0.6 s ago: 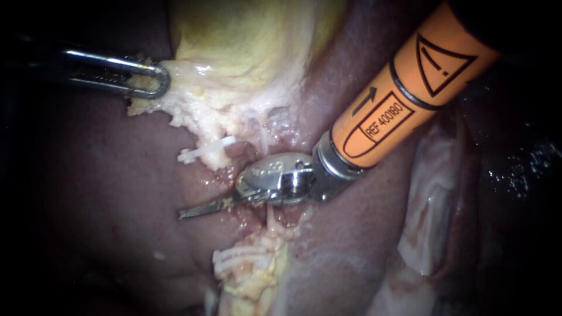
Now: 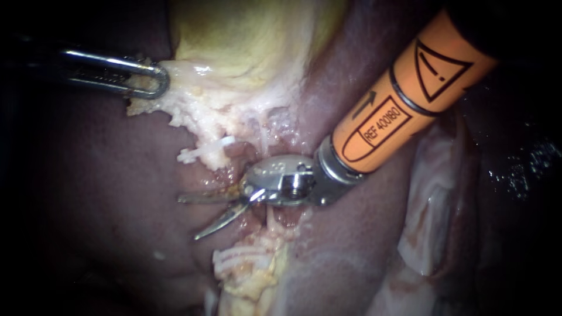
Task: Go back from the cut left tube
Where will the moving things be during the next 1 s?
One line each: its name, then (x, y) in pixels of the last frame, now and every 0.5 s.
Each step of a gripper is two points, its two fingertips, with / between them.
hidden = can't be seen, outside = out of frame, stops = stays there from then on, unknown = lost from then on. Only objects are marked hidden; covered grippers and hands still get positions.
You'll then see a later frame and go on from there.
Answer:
left gripper: (169, 80)/(165, 86) (168, 79)/(165, 85) (184, 84)/(180, 91)
right gripper: (178, 199)/(195, 238) (272, 180)/(280, 227) (341, 158)/(344, 209)

